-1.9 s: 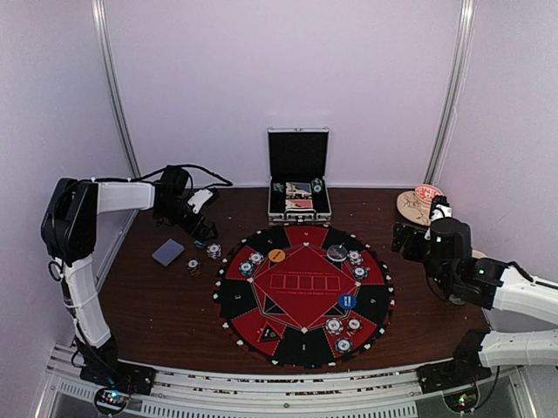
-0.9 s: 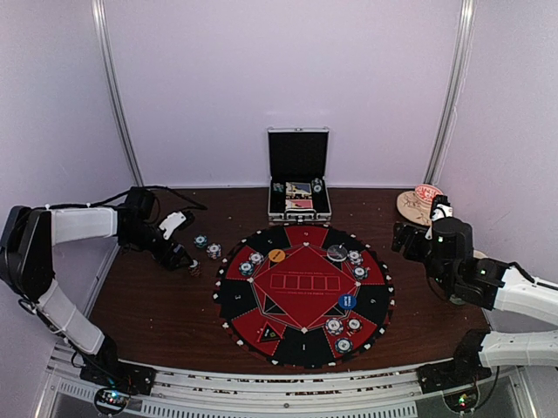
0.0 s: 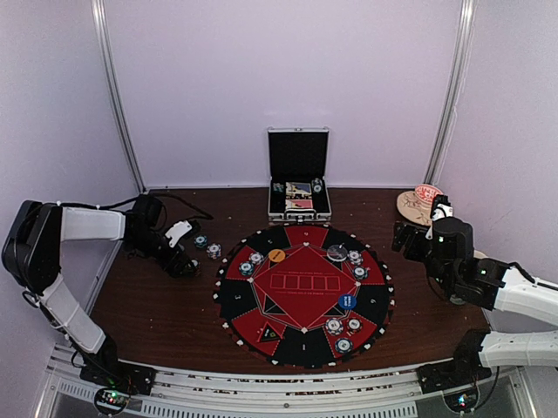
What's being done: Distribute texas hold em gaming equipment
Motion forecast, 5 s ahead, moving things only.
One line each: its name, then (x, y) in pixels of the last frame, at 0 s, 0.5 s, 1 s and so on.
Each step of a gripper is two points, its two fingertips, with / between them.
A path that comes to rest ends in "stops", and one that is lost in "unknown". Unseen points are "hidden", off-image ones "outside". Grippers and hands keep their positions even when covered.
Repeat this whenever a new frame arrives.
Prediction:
red and black poker chips: (194, 265) (194, 265) hidden (194, 265) (195, 260) (202, 252) (226, 247) (237, 245) (240, 251) stops
robot's left gripper: (183, 255)/(196, 271) (187, 257)/(198, 272) (191, 262)/(200, 275) (192, 262)/(199, 272) (191, 258)/(197, 266) (205, 241)/(211, 251) (235, 233)/(241, 241) (238, 241)/(244, 249) (240, 248)/(245, 256) stops

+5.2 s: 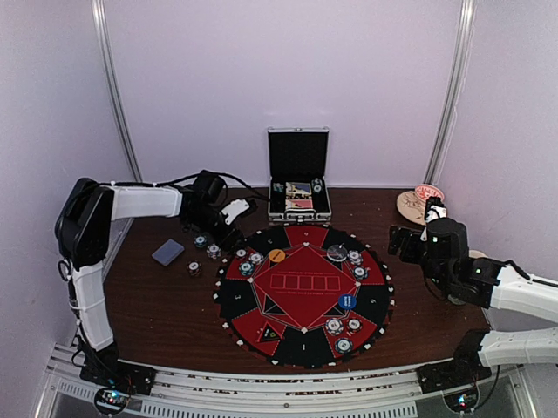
red and black poker chips: (194, 267) (194, 267) (194, 267) (194, 267) (194, 267) (194, 267) (193, 264) (200, 254) (248, 238) (316, 235) (355, 251)
robot's left gripper: (237, 235)/(245, 247) (196, 232)/(211, 253) (182, 247)/(198, 266) (188, 257)/(200, 272) (190, 258)/(200, 271) (191, 260)/(200, 272) (193, 263)/(198, 270) (194, 250)/(200, 258) (251, 225)/(255, 235) (318, 226)/(323, 236) (362, 244)/(366, 255)
robot's right gripper: (391, 229)/(424, 235) (391, 229)/(423, 235) (390, 230)/(423, 236) (390, 230)/(423, 236) (390, 230)/(422, 236) (390, 230)/(422, 236) (390, 230)/(422, 236) (389, 231)/(422, 237) (392, 228)/(424, 235) (403, 218)/(434, 229) (418, 212)/(445, 227)

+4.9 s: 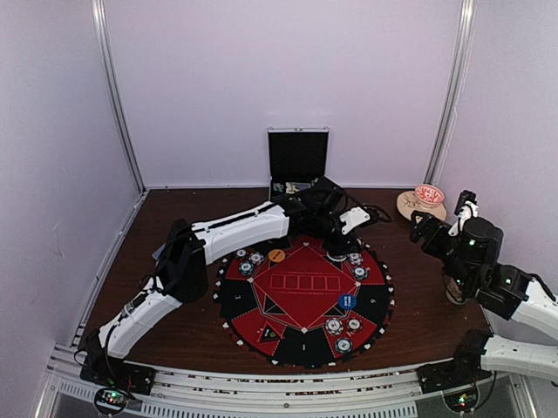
red and black poker chips: (352, 249) (365, 261) (374, 270) stops
robot's left gripper: (356, 239)/(360, 251) (369, 252)/(373, 264) (382, 262)/(386, 274) (377, 265)/(381, 276) (376, 268)/(379, 280) (374, 263)/(381, 284) (377, 254)/(387, 284) (300, 162)/(322, 193) (191, 190)/(212, 208) (179, 211)/(198, 226) (165, 224)/(182, 239)
robot's right gripper: (414, 213)/(442, 227) (421, 211)/(447, 226) (423, 210)/(449, 225) (424, 209)/(449, 225) (426, 209)/(450, 224) (426, 209)/(450, 224) (426, 209)/(452, 224) (395, 214)/(427, 224) (383, 210)/(417, 219) (362, 233)/(395, 236) (359, 234)/(392, 236)

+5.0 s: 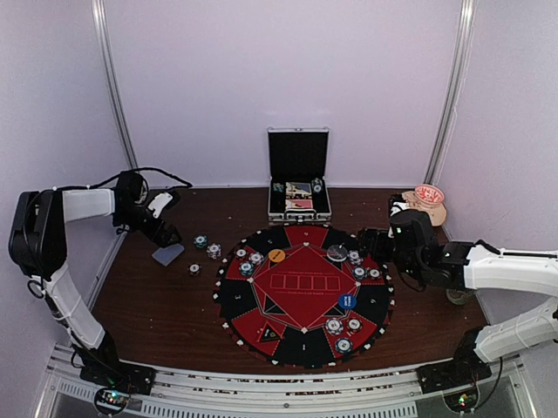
blue-backed playing cards: hidden hidden hidden hidden hidden hidden hidden hidden (169, 254) (176, 263) (176, 263)
robot's left gripper: (164, 226)/(181, 240) (161, 236)/(177, 251) (158, 237)/(174, 253) (159, 246)/(175, 260) (160, 247)/(173, 259) (162, 248)/(172, 258) (162, 249)/(172, 258) (161, 249)/(171, 258) (162, 240)/(171, 249) (169, 244)/(177, 255) (171, 245)/(179, 255)
robot's right gripper: (359, 234)/(392, 236) (358, 234)/(392, 236) (359, 234)/(392, 236) (358, 235)/(391, 236) (358, 235)/(392, 236) (357, 235)/(391, 236) (356, 237)/(390, 238) (334, 235)/(367, 236) (247, 230)/(274, 236) (214, 236)/(236, 245) (217, 244)/(241, 251)

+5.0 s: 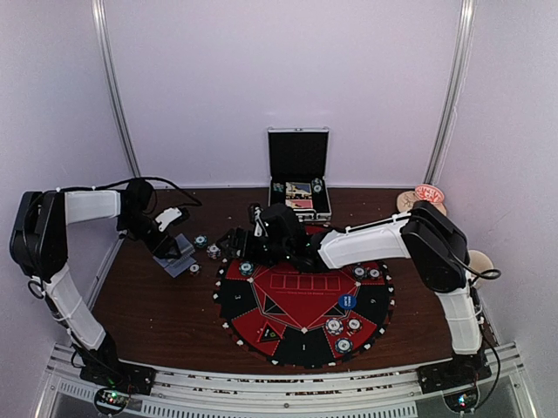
blue-backed card deck: (178, 250) (187, 257) (193, 262) (196, 270) (198, 277) (199, 282) (215, 274) (228, 267) (240, 260) stops
robot's left gripper: (171, 245)/(179, 255) (181, 251)/(188, 263) (187, 256)/(192, 269) (191, 263)/(194, 277) (191, 267)/(195, 281) (191, 262)/(196, 286) (204, 248)/(205, 270) (237, 245)/(232, 280) (241, 241)/(241, 276) (245, 245)/(245, 279) (247, 249)/(246, 280)
robot's right gripper: (217, 244)/(241, 251) (206, 240)/(227, 250) (201, 250)/(221, 260) (195, 257)/(209, 265) (198, 263)/(201, 265) (202, 269)/(203, 269) (225, 246)/(227, 246) (249, 255)/(250, 256) (250, 247)/(251, 248) (251, 241)/(252, 243) (248, 247)/(249, 248)

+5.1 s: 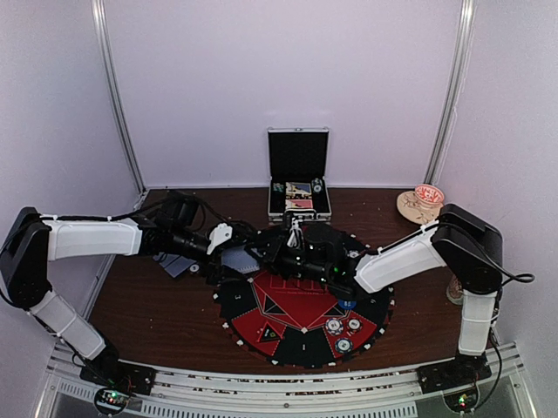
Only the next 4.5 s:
blue-backed card deck: (239, 259) (237, 260) (235, 261) (235, 263) (234, 268) (233, 272) (233, 271) (234, 271) (235, 273) (235, 275)
robot's left gripper: (248, 250)/(246, 279) (248, 255)/(247, 283) (248, 257)/(247, 280) (246, 259)/(246, 279) (243, 264)/(243, 283) (239, 271)/(239, 289) stops
robot's right gripper: (248, 248)/(249, 249) (246, 245)/(247, 246) (245, 249)/(246, 250) (243, 249)/(246, 252) (237, 254)/(244, 261) (230, 263)/(240, 270) (230, 266)/(244, 274) (229, 266)/(243, 275) (229, 271)/(239, 276) (230, 275)/(240, 280)

